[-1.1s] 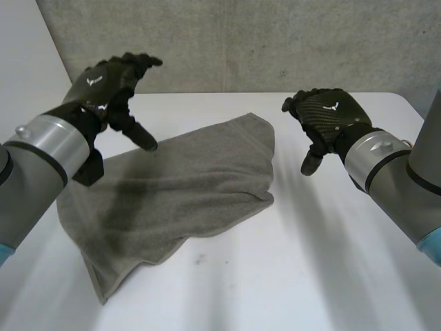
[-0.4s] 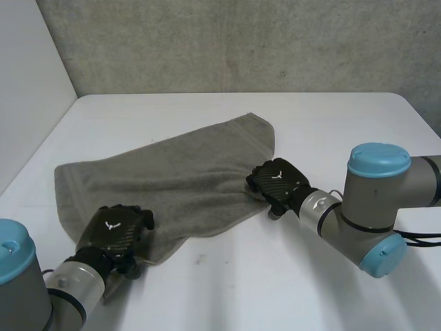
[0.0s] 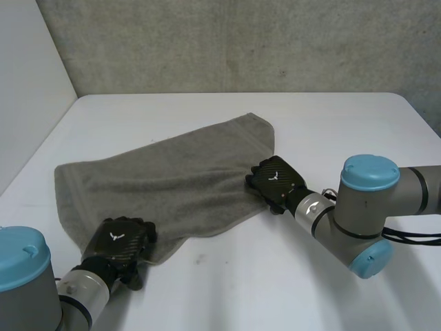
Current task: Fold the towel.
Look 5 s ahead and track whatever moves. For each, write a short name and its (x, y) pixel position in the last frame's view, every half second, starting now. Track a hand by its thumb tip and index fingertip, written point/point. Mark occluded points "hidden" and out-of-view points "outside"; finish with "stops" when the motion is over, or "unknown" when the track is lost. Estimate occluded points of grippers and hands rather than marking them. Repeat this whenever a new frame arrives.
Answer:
gray towel: (167, 191) (167, 191) (164, 186) (172, 173) (186, 159) (185, 160) (185, 162) (189, 155) (198, 134) (208, 113) (216, 168)
left robot hand: (138, 286)/(152, 241) (135, 279)/(147, 246) (118, 259)/(129, 237) (98, 194)/(111, 175) (76, 119)/(91, 103) (83, 131)/(97, 116) (90, 143)/(104, 129) (95, 148)/(108, 135) (99, 141)/(109, 131) (103, 134)/(111, 126) (104, 202)/(113, 191)
right robot hand: (274, 212)/(249, 185) (272, 208)/(245, 183) (266, 191)/(244, 168) (305, 140)/(294, 116) (358, 80)/(358, 60) (348, 84)/(345, 66) (337, 88)/(332, 72) (329, 95)/(321, 80) (324, 106)/(313, 91) (319, 118)/(305, 103) (320, 218)/(310, 203)

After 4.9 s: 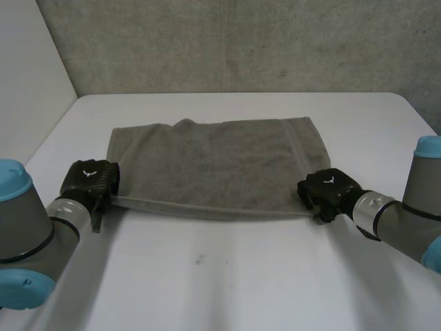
gray towel: (216, 169) (217, 163) (218, 160) (214, 164) (210, 167) (220, 177) (242, 194) (246, 192) (248, 189) (248, 189) (271, 191)
left robot hand: (105, 205)/(115, 194) (96, 190)/(104, 179) (96, 185)/(103, 174) (100, 201)/(105, 172) (100, 220)/(105, 182) (89, 219)/(97, 211) (78, 217)/(86, 210) (105, 182)/(112, 174) (129, 171)/(137, 139) (128, 191)/(137, 135) (127, 203)/(136, 139)
right robot hand: (320, 219)/(308, 207) (318, 213)/(316, 185) (335, 190)/(342, 170) (338, 194)/(332, 181) (353, 180)/(344, 165) (371, 184)/(361, 170) (414, 189)/(398, 177) (380, 171)/(363, 155) (361, 160)/(340, 133) (372, 187)/(355, 157) outside

